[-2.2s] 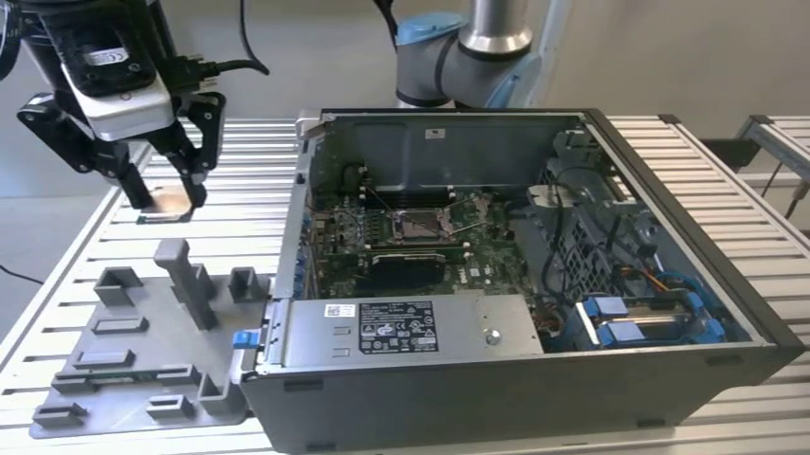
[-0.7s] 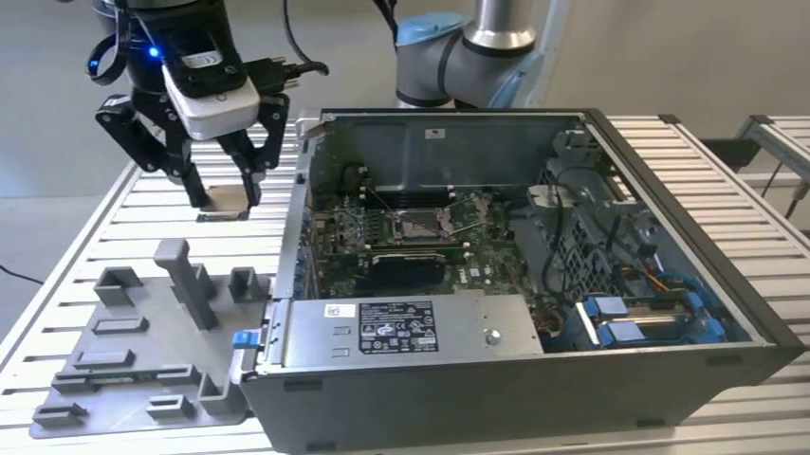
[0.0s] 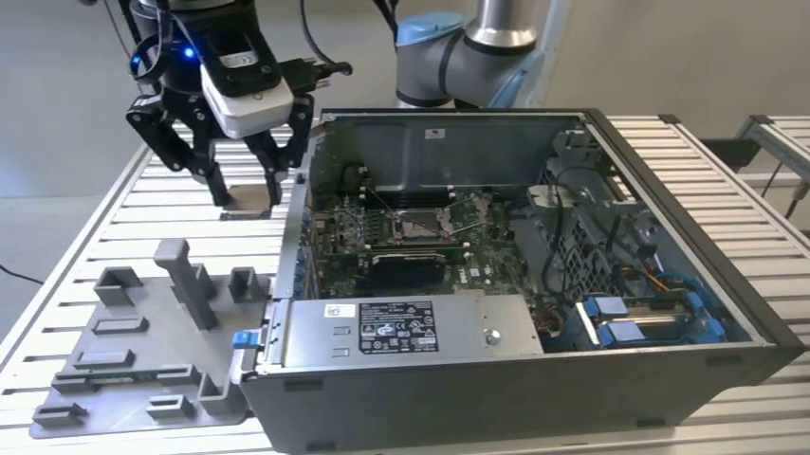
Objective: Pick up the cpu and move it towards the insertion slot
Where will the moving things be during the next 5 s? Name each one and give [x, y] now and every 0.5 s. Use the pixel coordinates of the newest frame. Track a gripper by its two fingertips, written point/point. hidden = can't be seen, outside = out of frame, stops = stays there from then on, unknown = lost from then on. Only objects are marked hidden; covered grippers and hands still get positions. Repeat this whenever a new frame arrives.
square CPU chip: [247, 201] [259, 201] [275, 200] [293, 199] [312, 198] [330, 196] [351, 195] [374, 195] [397, 196] [409, 195] [419, 194]
black two-finger gripper: [223, 202]/[276, 201] [235, 202]/[289, 201] [250, 202]/[303, 201] [269, 201]/[321, 200] [287, 200]/[339, 199] [305, 199]/[357, 199] [326, 198]/[378, 198] [348, 199]/[400, 199] [371, 200]/[422, 200] [384, 199]/[434, 199] [395, 197]/[444, 197]

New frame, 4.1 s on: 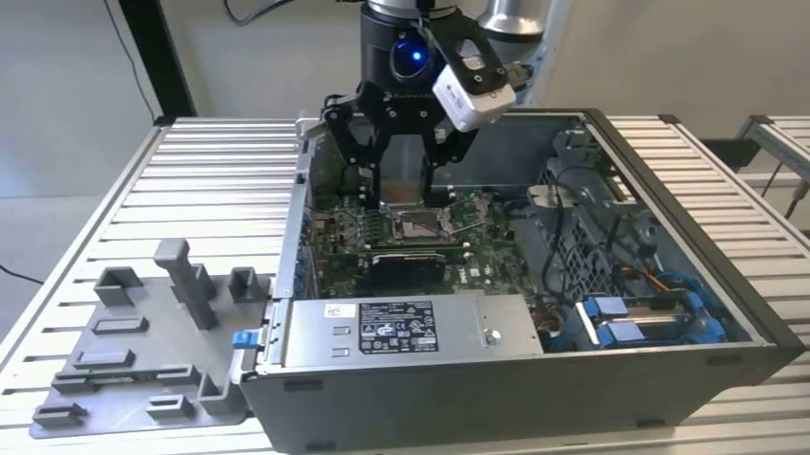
square CPU chip: [401, 196] [411, 195] [421, 194] [432, 193] [430, 185] [428, 178] [426, 168] [423, 157] [421, 146] [420, 140] [419, 134]
black two-finger gripper: [376, 200]/[427, 200] [386, 198]/[436, 198] [397, 197]/[446, 197] [408, 196]/[456, 196] [406, 187]/[454, 187] [405, 179]/[451, 179] [404, 169]/[449, 169] [402, 158]/[446, 158] [400, 147]/[442, 147] [399, 141]/[441, 141] [399, 136]/[439, 136]

